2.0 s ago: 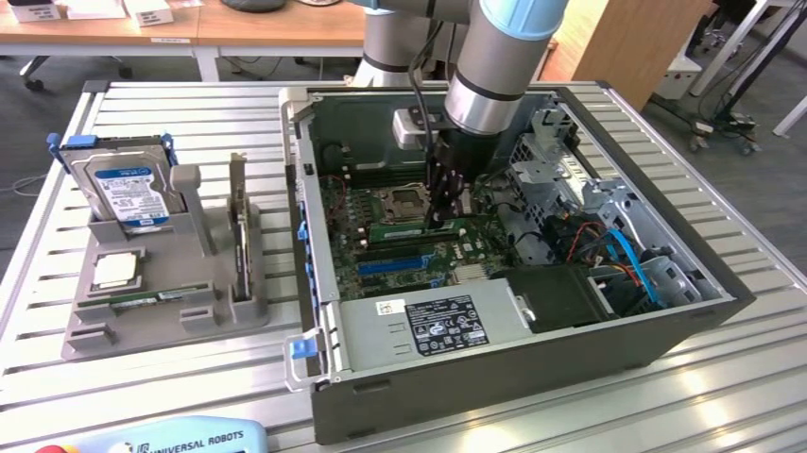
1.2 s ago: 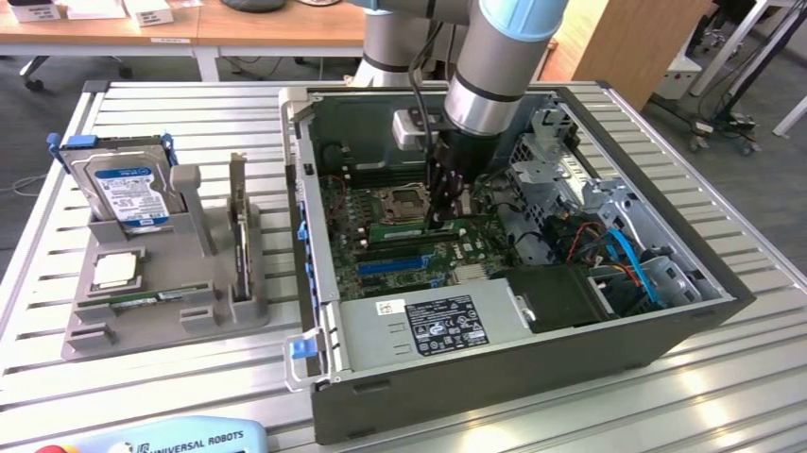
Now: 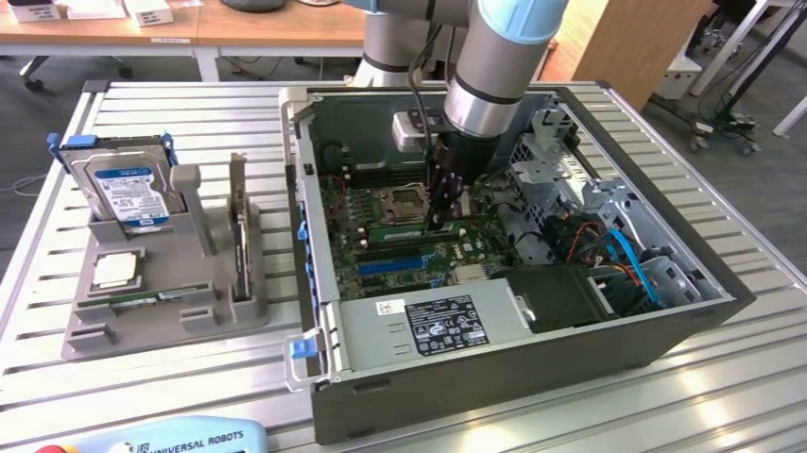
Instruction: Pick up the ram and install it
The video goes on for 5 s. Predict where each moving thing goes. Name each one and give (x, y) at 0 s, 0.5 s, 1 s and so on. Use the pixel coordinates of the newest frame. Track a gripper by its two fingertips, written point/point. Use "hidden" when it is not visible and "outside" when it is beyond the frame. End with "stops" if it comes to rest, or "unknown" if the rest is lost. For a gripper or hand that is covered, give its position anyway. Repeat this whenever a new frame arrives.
gripper: (432, 227)/(432, 227) (432, 227)/(432, 228) (431, 227)/(432, 228) (430, 222)/(434, 233) (430, 222)/(434, 233) (430, 219)/(434, 231) (432, 211)/(437, 223) (434, 204)/(438, 216) stops

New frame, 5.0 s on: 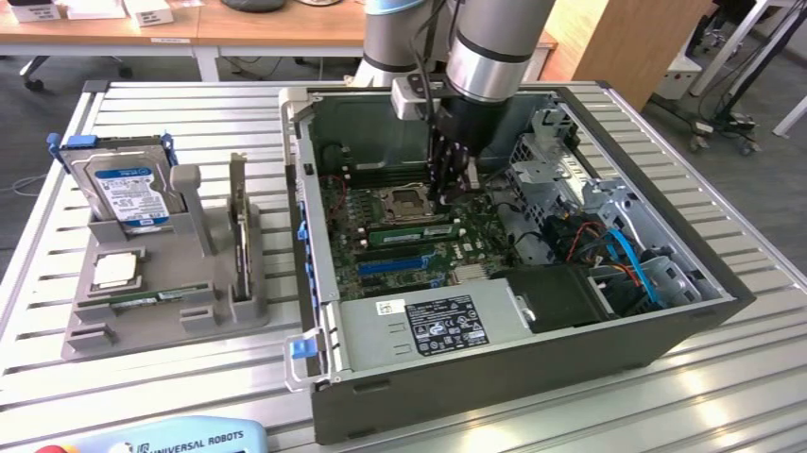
gripper: (435, 200)/(439, 211) (435, 199)/(439, 211) (435, 199)/(439, 210) (435, 199)/(439, 210) (436, 201)/(439, 208) (437, 205)/(437, 205) (437, 205)/(437, 205) (437, 204)/(437, 204) (441, 203)/(441, 203) (452, 202)/(452, 202) (459, 201)/(459, 201)

